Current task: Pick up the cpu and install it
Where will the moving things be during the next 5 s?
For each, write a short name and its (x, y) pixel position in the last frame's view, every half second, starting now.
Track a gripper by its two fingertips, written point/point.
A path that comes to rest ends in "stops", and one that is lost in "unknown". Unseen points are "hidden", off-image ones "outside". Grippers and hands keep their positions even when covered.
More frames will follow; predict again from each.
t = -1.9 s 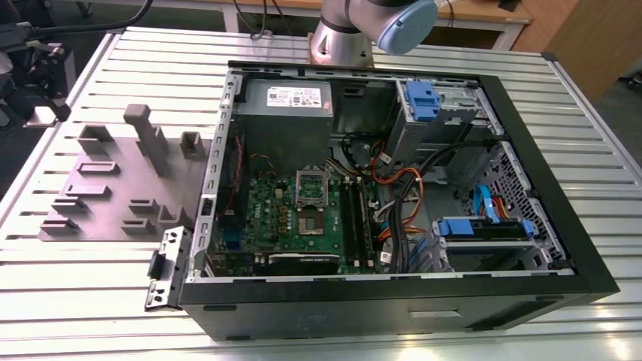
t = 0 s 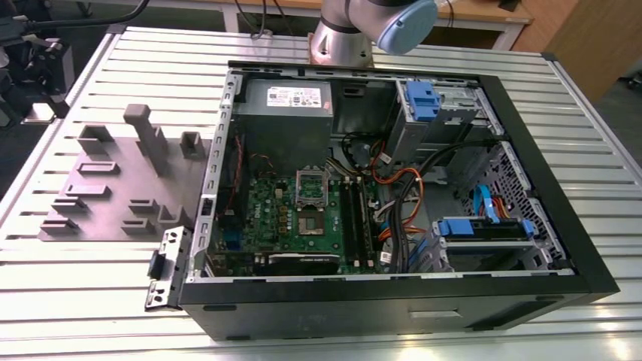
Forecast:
silver square CPU: (39, 113) (39, 113) (39, 113) (38, 111) (37, 109) (36, 107) (34, 105) (33, 104) (31, 103) stops
gripper: (67, 121)/(36, 121) (67, 121)/(36, 120) (67, 121)/(36, 120) (66, 119)/(34, 118) (64, 116)/(32, 116) (62, 114)/(30, 114) (62, 114)/(30, 114) (61, 112)/(29, 112) (59, 110)/(27, 110) stops

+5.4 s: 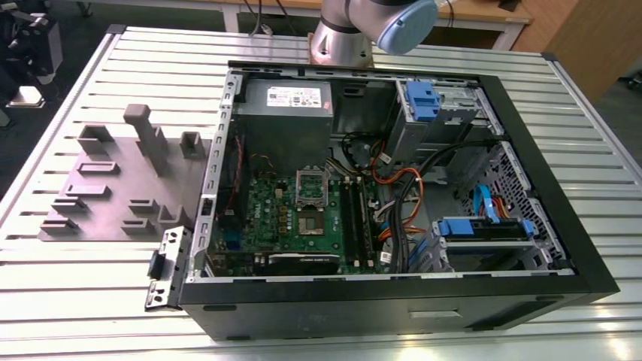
silver square CPU: (26, 97) (24, 94) (23, 92) (21, 90) (20, 89) (18, 86) (16, 83) (12, 79) (7, 74) (3, 69) (1, 66)
gripper: (55, 105)/(22, 105) (53, 103)/(20, 102) (52, 100)/(18, 100) (50, 98)/(16, 97) (49, 97)/(15, 96) (48, 95)/(13, 95) (45, 92)/(11, 92) (41, 89)/(6, 88) (36, 83)/(0, 83) (30, 76)/outside (30, 76)/outside

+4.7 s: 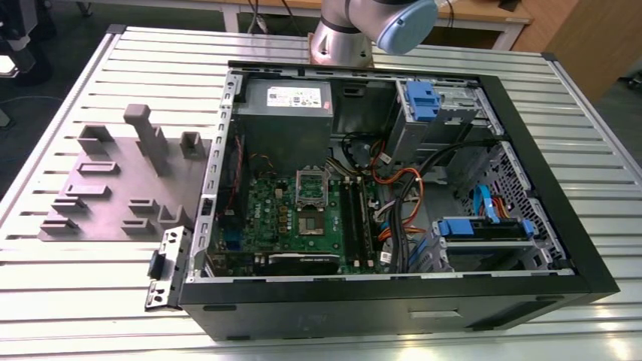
gripper: (30, 76)/outside (30, 76)/outside (32, 76)/outside (34, 76)/outside (35, 76)/outside (36, 76)/outside (38, 76)/(1, 75) (39, 76)/(3, 75) stops

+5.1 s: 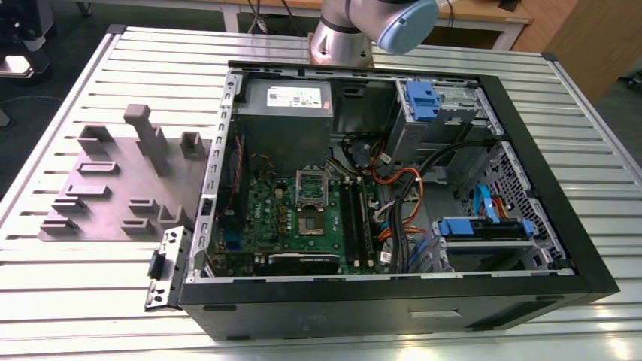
silver square CPU: (14, 66) (16, 66) (18, 66) (19, 66) (20, 66) (22, 66) (24, 66) (25, 67) stops
gripper: (44, 76)/(8, 75) (46, 76)/(9, 75) (47, 76)/(11, 75) (49, 76)/(12, 76) (50, 76)/(14, 76) (51, 76)/(15, 76) (52, 76)/(16, 76) (54, 76)/(18, 76) (56, 77)/(20, 76) stops

